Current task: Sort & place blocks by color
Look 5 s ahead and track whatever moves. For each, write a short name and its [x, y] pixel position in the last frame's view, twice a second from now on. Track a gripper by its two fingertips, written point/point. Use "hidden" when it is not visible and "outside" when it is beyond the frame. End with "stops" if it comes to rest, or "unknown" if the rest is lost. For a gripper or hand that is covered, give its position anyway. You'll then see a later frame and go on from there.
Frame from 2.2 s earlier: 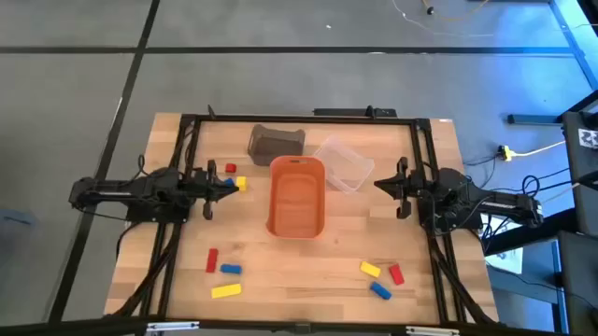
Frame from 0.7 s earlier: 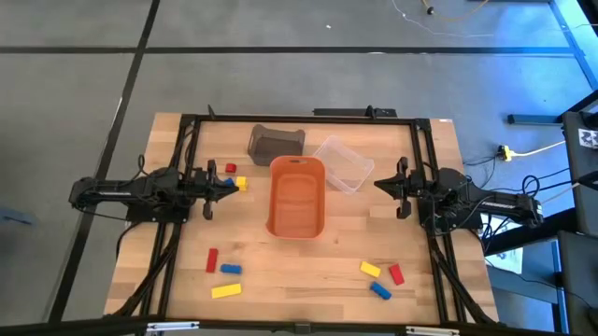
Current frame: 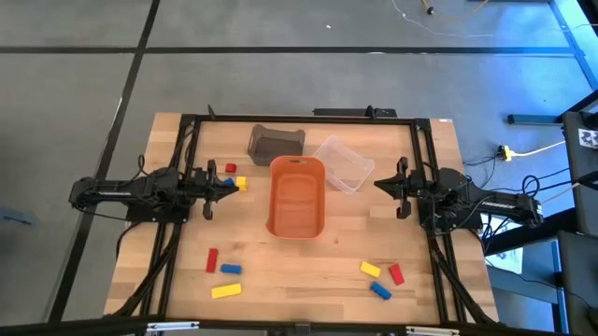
robot's left gripper: [239, 190]/[239, 190] [239, 190]/[239, 190] [239, 190]/[239, 190] [239, 190]/[239, 190] [239, 190]/[239, 190] [239, 190]/[239, 190] [239, 190]/[239, 190] [239, 189]/[239, 189] [239, 194]/[239, 194] [238, 182]/[238, 183] [240, 165]/[243, 176]

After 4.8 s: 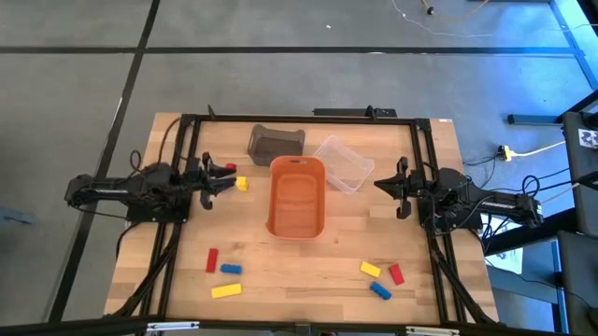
blue block: hidden [227, 184] [227, 184] hidden hidden hidden [233, 153] [258, 165] [257, 169] [263, 143] [271, 135]
robot's left gripper: [236, 171]/[237, 179] [224, 161]/[231, 172] [215, 182]/[222, 190] [220, 179]/[227, 188] [218, 184]/[225, 193] [219, 185]/[222, 189] [229, 155]/[232, 158] [260, 169]/[261, 173] [258, 171]/[260, 175] [262, 145]/[265, 148] [268, 142]/[271, 144]

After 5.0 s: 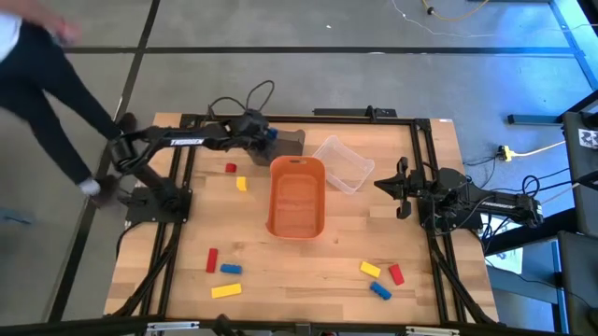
robot's left gripper: [268, 142]/[271, 144] [265, 143]/[271, 148] [260, 123]/[268, 128] [268, 156]/[271, 166] [262, 174]/[263, 186] stops
robot's right gripper: [374, 184]/[374, 183] [374, 184]/[374, 183] [374, 184]/[374, 183] [374, 184]/[374, 183] [374, 184]/[374, 183] [374, 184]/[374, 183] [384, 180]/[384, 179] [386, 177]/[384, 169] [377, 190]/[373, 174] [373, 238]/[373, 223] [381, 277]/[389, 260]

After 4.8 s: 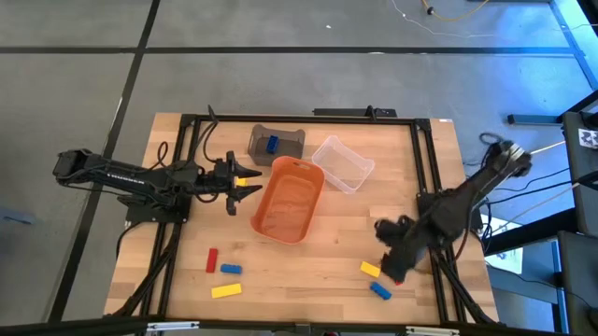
blue block: [380, 290] hidden hidden hidden hidden hidden hidden [333, 202] [331, 193] [330, 184] [321, 163]
robot's right gripper: [382, 264]/[388, 248] [381, 291]/[390, 275] [381, 294]/[390, 279] [377, 300]/[386, 284] [378, 298]/[386, 285] [388, 304]/[389, 297] [355, 268]/[354, 262] [329, 204]/[330, 198] [326, 186]/[327, 180] [326, 186]/[327, 180] [322, 171]/[325, 166]

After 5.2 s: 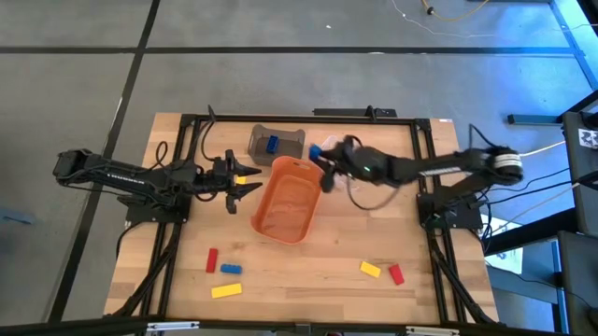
blue block: [315, 152] [293, 137] hidden hidden hidden hidden hidden hidden hidden hidden hidden
robot's left gripper: [262, 172]/[263, 183] [261, 171]/[263, 183] [261, 171]/[262, 183] [262, 172]/[263, 183] [262, 172]/[263, 183] [262, 172]/[263, 183] [262, 172]/[263, 183] [262, 172]/[263, 183] [262, 172]/[263, 183] [260, 205]/[255, 219] [248, 250]/[244, 265]
robot's right gripper: [310, 157]/[313, 152] [291, 142]/[294, 138] [290, 146]/[295, 142] [296, 145]/[301, 138] [333, 182]/[334, 172] [340, 185]/[340, 174] [339, 183]/[340, 177] stops

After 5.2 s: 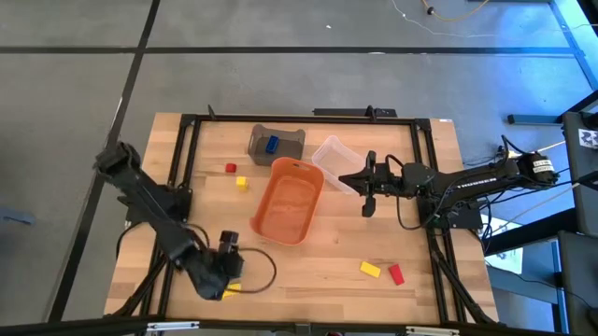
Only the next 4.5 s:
blue block: hidden hidden hidden hidden hidden [241, 244] [252, 211] [262, 178] [269, 153] [271, 139]
robot's left gripper: [244, 260]/[240, 274] [238, 262]/[234, 275] [234, 260]/[232, 273] [232, 261]/[230, 273] [230, 265]/[228, 270] [243, 229]/[242, 234] [266, 190]/[265, 195] [265, 179]/[265, 184] [275, 143]/[277, 148] [269, 137]/[271, 141]

